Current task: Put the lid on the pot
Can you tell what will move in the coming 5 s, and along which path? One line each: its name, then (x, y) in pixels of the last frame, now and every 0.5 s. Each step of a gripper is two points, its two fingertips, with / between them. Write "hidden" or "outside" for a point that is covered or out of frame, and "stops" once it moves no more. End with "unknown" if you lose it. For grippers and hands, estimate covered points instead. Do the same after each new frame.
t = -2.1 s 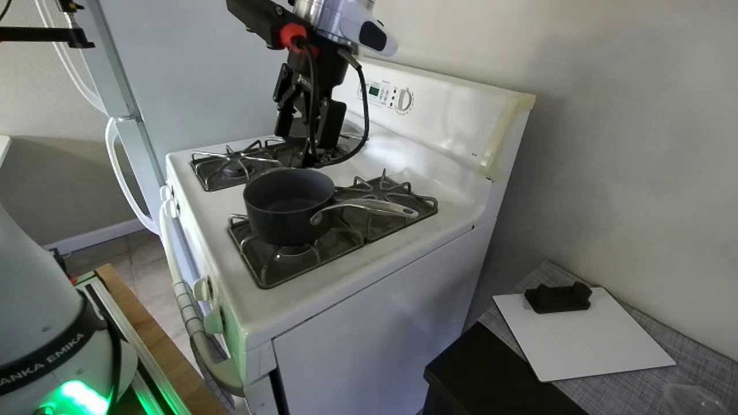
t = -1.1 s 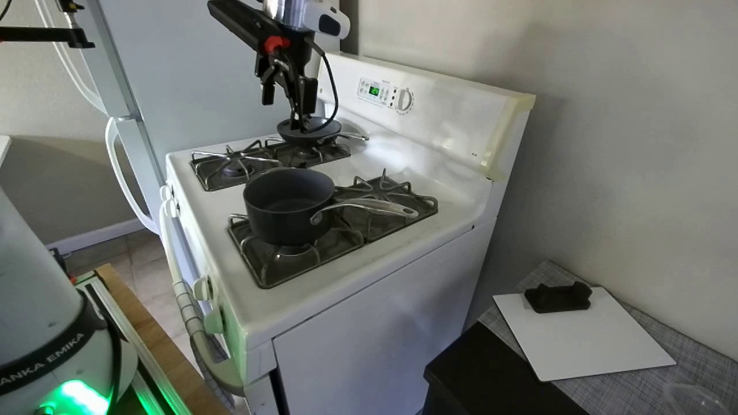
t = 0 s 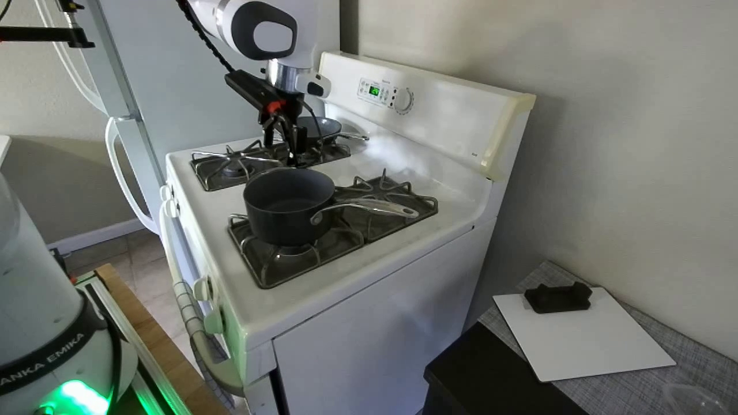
gripper: (290, 164)/(269, 146) (288, 170)/(270, 153) (288, 166)/(270, 150) (294, 168)/(274, 155) (292, 172)/(272, 162) (284, 177)/(273, 172) (282, 175)/(278, 173) (290, 176)/(275, 168) (286, 177)/(282, 175) (284, 176)/(284, 176) (286, 169)/(286, 169)

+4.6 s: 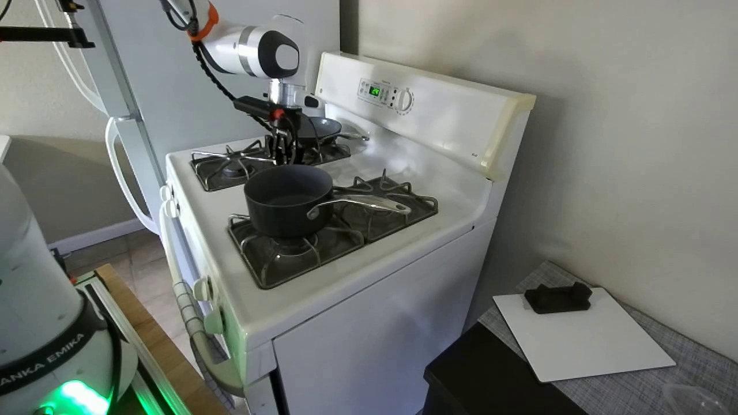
glass pot lid: hidden (281, 175) (278, 146) (272, 124) (282, 129) (285, 143) (285, 157) (284, 171) (286, 175) stops
gripper: (284, 176)/(284, 176) (287, 165)/(286, 165) (282, 141)/(282, 141) (274, 116)/(273, 116) (288, 120)/(287, 120) (285, 143)/(285, 142) (290, 158)/(289, 158) (288, 166)/(287, 166) (289, 167)/(288, 166) (291, 169)/(291, 169) (291, 174)/(291, 174)

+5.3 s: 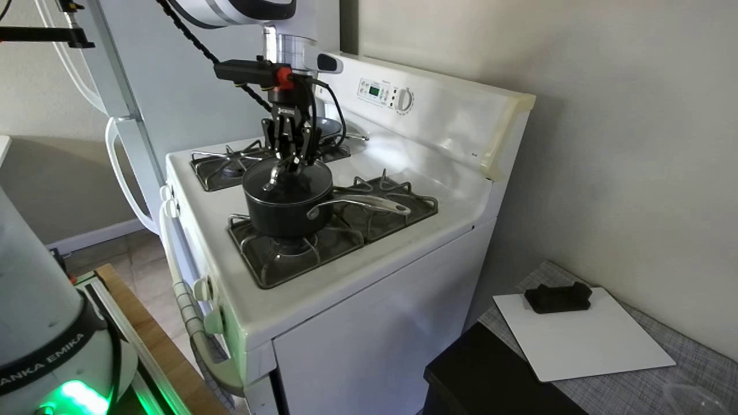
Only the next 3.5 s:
gripper: (293, 174)/(292, 174) (293, 174)/(292, 173) (295, 172)/(294, 172) (291, 173)/(291, 173) (293, 176)/(292, 176) (298, 175)/(290, 174) (313, 141)/(283, 140) (311, 105)/(273, 102)

